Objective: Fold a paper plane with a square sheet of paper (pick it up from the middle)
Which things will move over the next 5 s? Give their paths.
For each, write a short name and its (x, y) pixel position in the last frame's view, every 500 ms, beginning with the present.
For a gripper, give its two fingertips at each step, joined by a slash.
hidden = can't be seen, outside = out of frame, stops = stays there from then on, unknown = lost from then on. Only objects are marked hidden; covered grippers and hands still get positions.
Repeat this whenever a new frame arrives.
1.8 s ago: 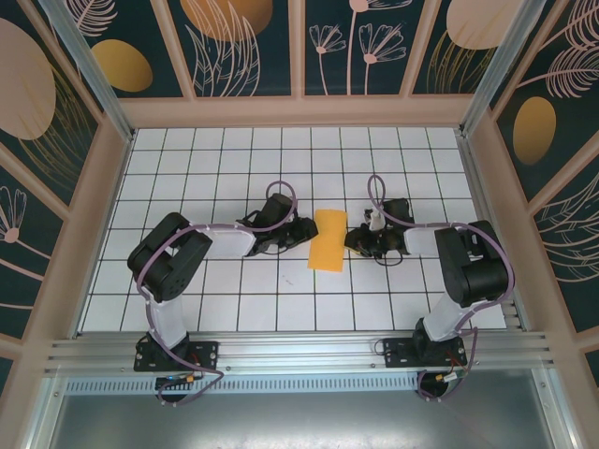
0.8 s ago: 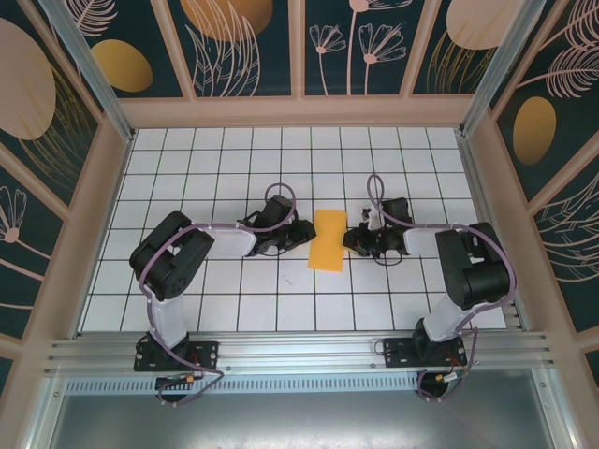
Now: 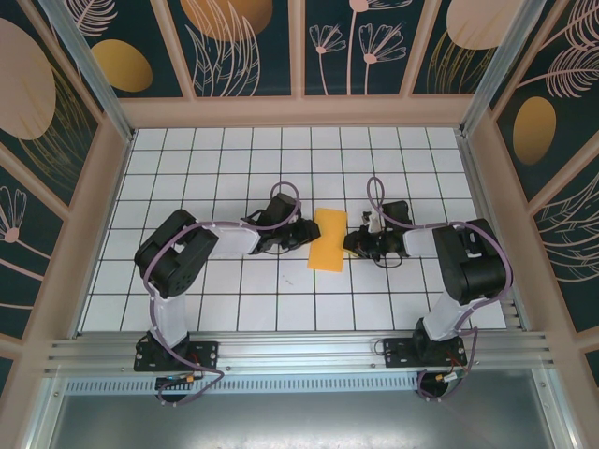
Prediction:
orange folded paper: (328, 240) (329, 240) (330, 240) (333, 240) (333, 240) (333, 239) (326, 242) (318, 244) (314, 244) stops
robot's left gripper: (310, 238)/(318, 234) (312, 239)/(320, 235) (312, 239)/(320, 235) (318, 236)/(324, 232) (320, 235)/(327, 232) (322, 237)/(328, 233) (323, 236)/(324, 235) (307, 242)/(307, 241) stops
robot's right gripper: (341, 246)/(343, 248) (341, 247)/(343, 248) (342, 247)/(344, 248) (342, 247)/(343, 248) (342, 247)/(343, 248) (342, 247)/(344, 248) (341, 244)/(344, 247) (327, 239)/(339, 236) (306, 276)/(321, 259) (302, 263)/(314, 249) (305, 260)/(310, 255)

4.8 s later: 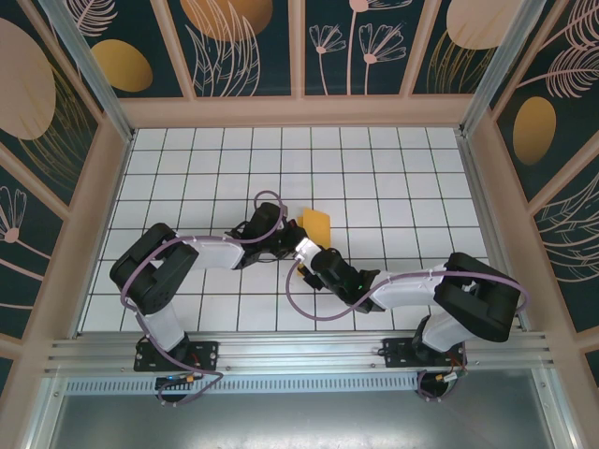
robot's left gripper: (308, 239)/(308, 238) (302, 239)/(309, 235) (296, 231)/(308, 223) (282, 232)/(292, 226) (281, 230)/(285, 228) (294, 242)/(294, 242) (298, 248)/(298, 248) (300, 247)/(300, 247) stops
robot's right gripper: (303, 261)/(312, 252) (309, 253)/(310, 252) (312, 245)/(313, 245) (312, 245)/(313, 245) (309, 249)/(309, 249) (310, 246)/(310, 246) (312, 247)/(313, 247) (318, 245)/(319, 245) stops

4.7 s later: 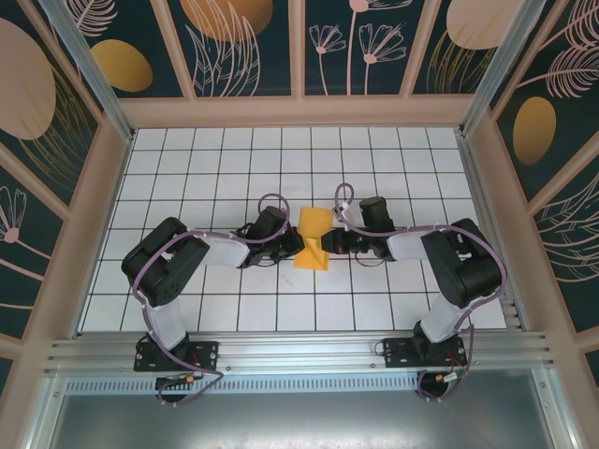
robot's left gripper: (302, 245)/(302, 245) (302, 245)/(302, 245) (301, 245)/(302, 245) (301, 245)/(302, 245) (301, 245)/(302, 245) (301, 245)/(302, 245) (301, 245)/(301, 245) (301, 245)/(302, 245) (298, 238)/(299, 238) (307, 231)/(307, 231) (310, 233)/(311, 233)

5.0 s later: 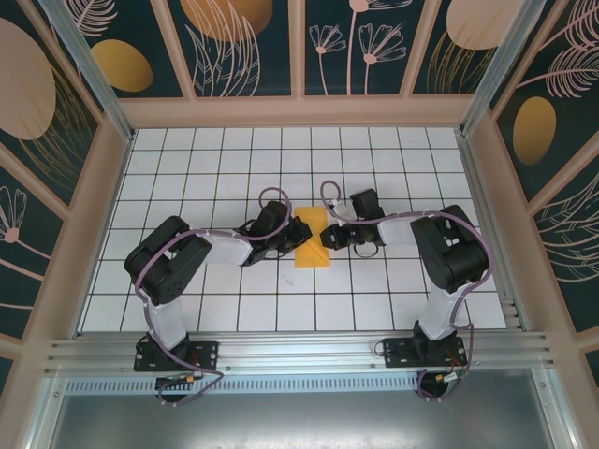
robot's right gripper: (320, 240)/(322, 239) (319, 240)/(322, 239) (317, 239)/(322, 238) (320, 232)/(329, 230) (320, 244)/(328, 244) (322, 247)/(325, 247) (324, 247)/(325, 247) (324, 246)/(326, 246) (323, 245)/(327, 245) (321, 246)/(324, 246) (317, 256)/(319, 256)

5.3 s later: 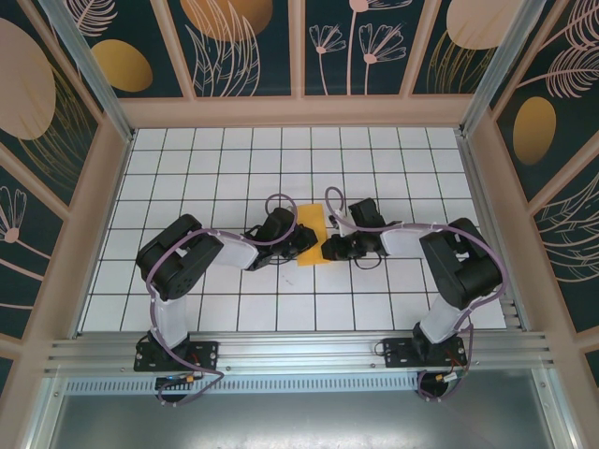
robot's left gripper: (313, 241)/(316, 239) (313, 240)/(316, 238) (312, 240)/(314, 239) (312, 240)/(314, 238) (312, 240)/(314, 238) (312, 240)/(314, 238) (320, 232)/(322, 230) (327, 243)/(328, 242) stops
robot's right gripper: (321, 254)/(323, 254) (323, 255)/(325, 255) (325, 255)/(326, 255) (334, 257)/(336, 257) (319, 256)/(320, 256) (328, 255)/(329, 255) (329, 254)/(329, 254) (329, 254)/(329, 254) (329, 254)/(329, 254) (331, 253)/(332, 254) (331, 248)/(332, 248)

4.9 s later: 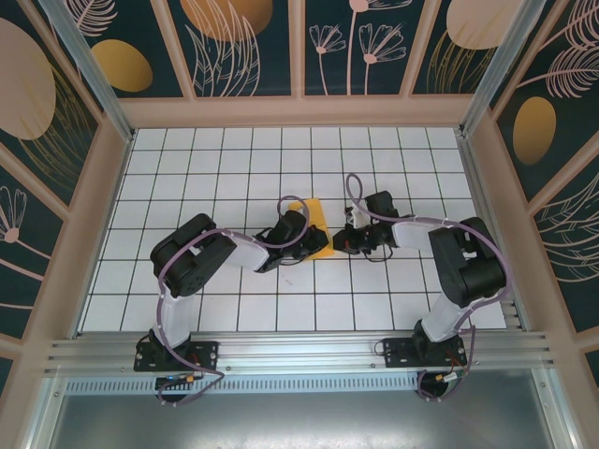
robot's left gripper: (326, 241)/(327, 240) (325, 241)/(327, 239) (323, 239)/(325, 238) (319, 235)/(322, 234) (312, 232)/(316, 230) (307, 228)/(311, 226) (299, 224)/(304, 222) (284, 220)/(290, 218) (306, 216)/(308, 215) (311, 233)/(313, 232) (311, 233)/(313, 232)
robot's right gripper: (331, 247)/(331, 247) (332, 251)/(332, 251) (332, 250)/(332, 250) (331, 249)/(332, 249) (331, 248)/(332, 248) (331, 247)/(331, 248) (331, 247)/(331, 248) (331, 247)/(331, 247) (331, 247)/(331, 247) (331, 248)/(331, 248) (317, 238)/(317, 238)

